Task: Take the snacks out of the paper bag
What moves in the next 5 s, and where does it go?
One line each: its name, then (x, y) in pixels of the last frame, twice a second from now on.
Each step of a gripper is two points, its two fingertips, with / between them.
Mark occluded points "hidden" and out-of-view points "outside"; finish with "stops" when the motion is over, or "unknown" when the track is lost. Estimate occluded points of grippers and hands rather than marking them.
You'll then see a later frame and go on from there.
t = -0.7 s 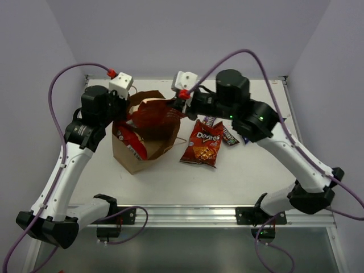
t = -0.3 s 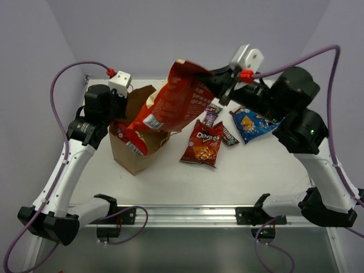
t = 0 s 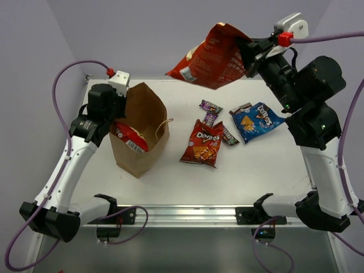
brown paper bag: (139, 130) (139, 130) (139, 131) (142, 132) (144, 133) (142, 132) (140, 130) (144, 124) (142, 122) (132, 119) (122, 110)
large orange-red chip bag: (212, 59) (194, 75) (189, 89) (197, 95) stops
red and white chip bag: (131, 137) (131, 138) (132, 139) (133, 140) (135, 140) (134, 140) (139, 135) (172, 100) (215, 64) (234, 66) (237, 88)
robot's left gripper: (122, 103)/(122, 103) (120, 104)/(120, 104) (124, 106)/(124, 106) (127, 105)/(127, 105) (128, 105)/(128, 105) (129, 104)/(129, 104) (124, 104)/(124, 104) (119, 104)/(119, 104) (112, 105)/(112, 105) (107, 102)/(107, 102) (98, 90)/(98, 90)
robot's right gripper: (238, 36)/(239, 36) (199, 60)/(200, 60) (202, 75)/(209, 75) (198, 68)/(216, 61) (137, 121)/(153, 106) (127, 149)/(142, 138) (140, 141)/(142, 139) (177, 106)/(181, 102) (230, 58)/(235, 56) (238, 69)/(244, 68) (232, 72)/(254, 70)

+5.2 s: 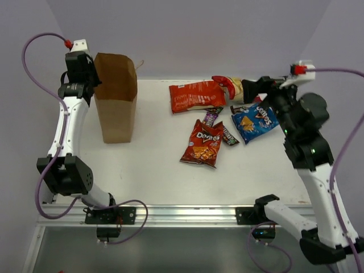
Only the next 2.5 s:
brown paper bag: (116, 97) (112, 91) stops
robot's left gripper: (92, 77)/(92, 77) (80, 77)/(96, 72) (68, 69)/(90, 62) (67, 97)/(95, 94) (65, 120)/(94, 118) (65, 119)/(93, 117)
robot's right gripper: (242, 80)/(267, 79) (235, 110)/(256, 107) (239, 114)/(261, 109) (275, 131)/(302, 125) (299, 146)/(330, 144) (301, 145)/(332, 143)

